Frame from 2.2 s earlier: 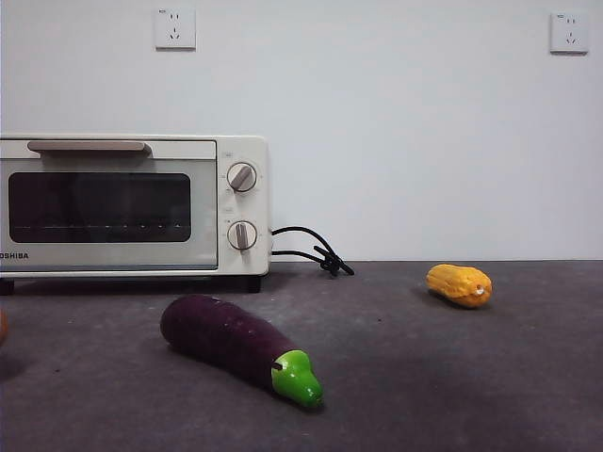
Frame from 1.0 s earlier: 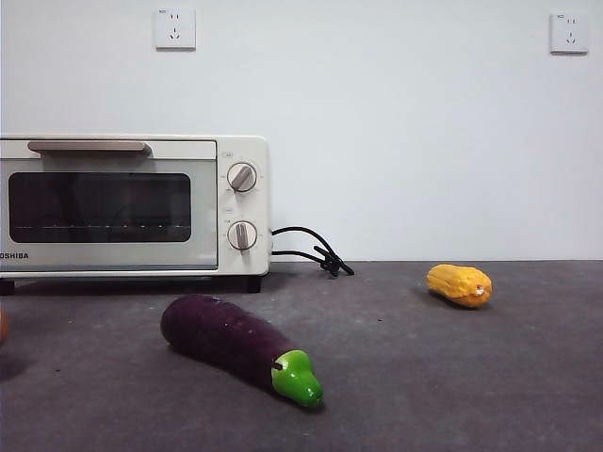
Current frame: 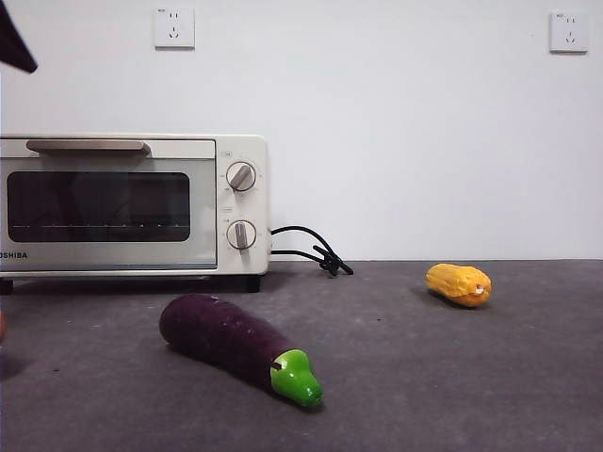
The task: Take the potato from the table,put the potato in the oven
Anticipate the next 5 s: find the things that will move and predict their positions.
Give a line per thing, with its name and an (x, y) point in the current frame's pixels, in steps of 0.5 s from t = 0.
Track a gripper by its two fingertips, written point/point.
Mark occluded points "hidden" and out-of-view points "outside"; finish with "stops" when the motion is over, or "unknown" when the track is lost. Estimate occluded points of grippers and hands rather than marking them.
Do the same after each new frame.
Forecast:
oven door with glass window: (107, 204) (107, 204) (107, 204) (107, 204) (107, 205) (105, 209) (103, 226) (101, 250) (98, 278) stops
left gripper: (31, 72)/(37, 67) (42, 95)/(45, 92) (54, 111)/(58, 107) (62, 132)/(67, 129) (70, 143)/(75, 141) (62, 161)/(67, 158) (47, 202)/(54, 200) (34, 224)/(40, 223) (31, 224)/(38, 223) (41, 222)/(47, 221) outside

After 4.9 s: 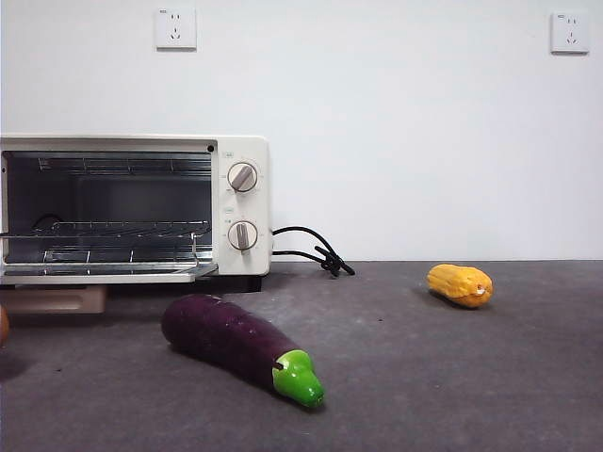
brown potato: (3, 326) (3, 326) (3, 326) (3, 326) (3, 326) (3, 325) (0, 299) (8, 121) (105, 113) (98, 135) (103, 194)
right gripper: outside outside (19, 62)/(85, 80) (0, 204)/(6, 223) (0, 281)/(0, 294) (0, 316)/(2, 324) (0, 296)/(2, 306) (5, 125)/(17, 135) (76, 117)/(139, 126) (69, 141)/(132, 145) (74, 202)/(134, 205)

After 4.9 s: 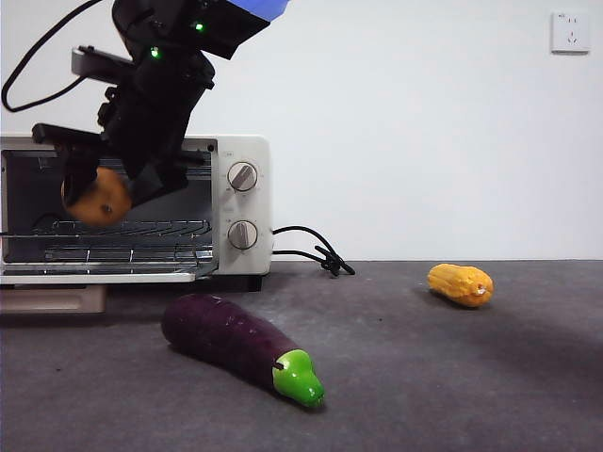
brown potato: (97, 196) (116, 191) (128, 193) (135, 204) (125, 208) stops
right gripper: (68, 204)/(129, 207) (89, 198)/(144, 201) (100, 198)/(154, 200) (108, 207)/(161, 212) (84, 193)/(162, 207) (58, 156)/(142, 184) (73, 127)/(153, 140) outside outside outside outside

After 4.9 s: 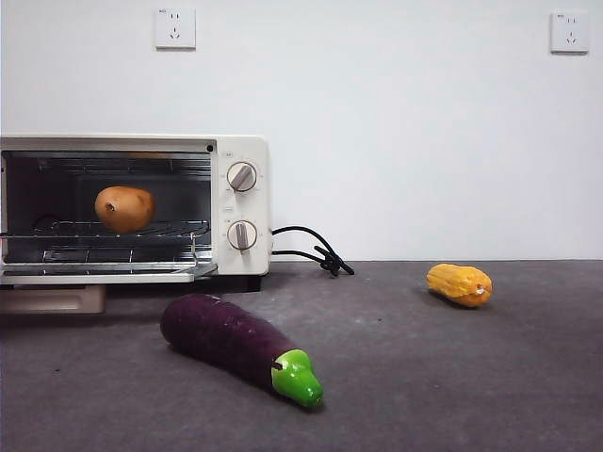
brown potato: (125, 209) (125, 209) (125, 209) (125, 209) (125, 209) (126, 208) (129, 206) (134, 200) (138, 195) (142, 195) (145, 198)
oven door with glass window: (97, 282) (97, 282) (97, 282) (97, 282) (97, 282) (98, 279) (100, 268) (103, 244) (105, 222) (106, 210) (108, 204)

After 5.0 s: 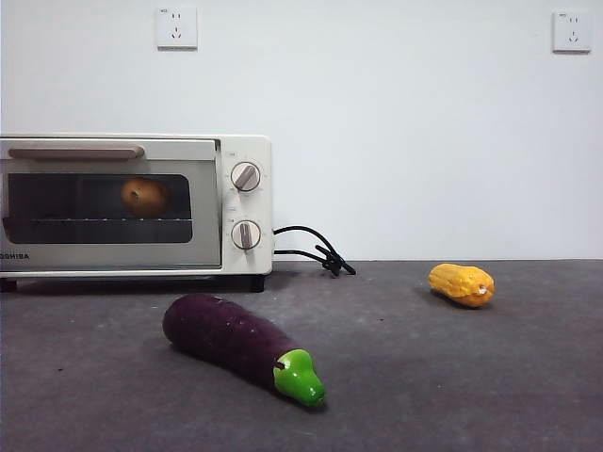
left gripper: outside outside (4, 117)/(7, 114) (110, 76)/(115, 73) (225, 4)/(231, 1) outside outside outside outside outside outside

